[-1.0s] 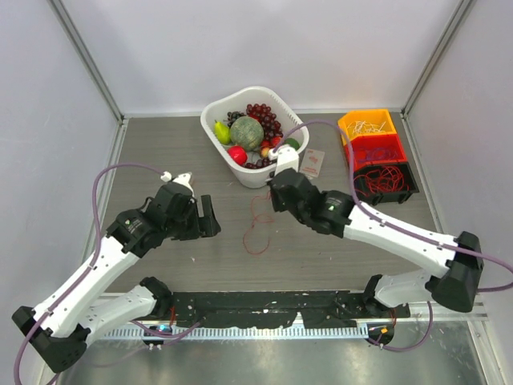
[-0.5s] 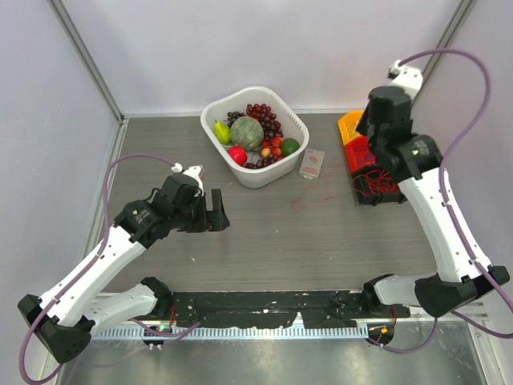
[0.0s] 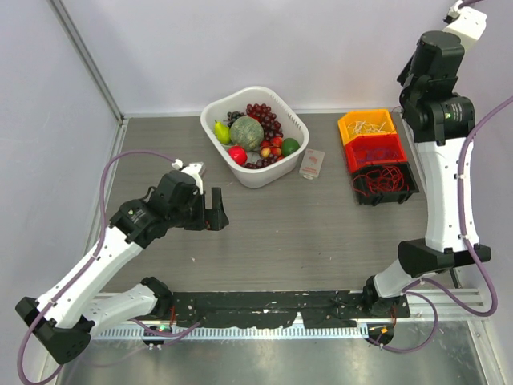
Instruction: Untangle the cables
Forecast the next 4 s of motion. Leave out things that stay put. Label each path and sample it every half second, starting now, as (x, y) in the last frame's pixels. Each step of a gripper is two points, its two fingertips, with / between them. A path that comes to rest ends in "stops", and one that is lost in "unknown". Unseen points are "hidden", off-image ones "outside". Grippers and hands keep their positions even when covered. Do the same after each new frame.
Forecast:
thin red cable: (403, 111) hidden (418, 140) (403, 160) (394, 170) (387, 177) (383, 181) (383, 181) hidden
robot's right gripper: (420, 66)/(420, 66) (449, 47)/(449, 47) (464, 40)/(464, 40) (423, 96)/(423, 96) (428, 127)/(428, 127) (392, 149)/(392, 149) (384, 178)/(384, 178) (386, 172)/(393, 176) (347, 167)/(364, 171)

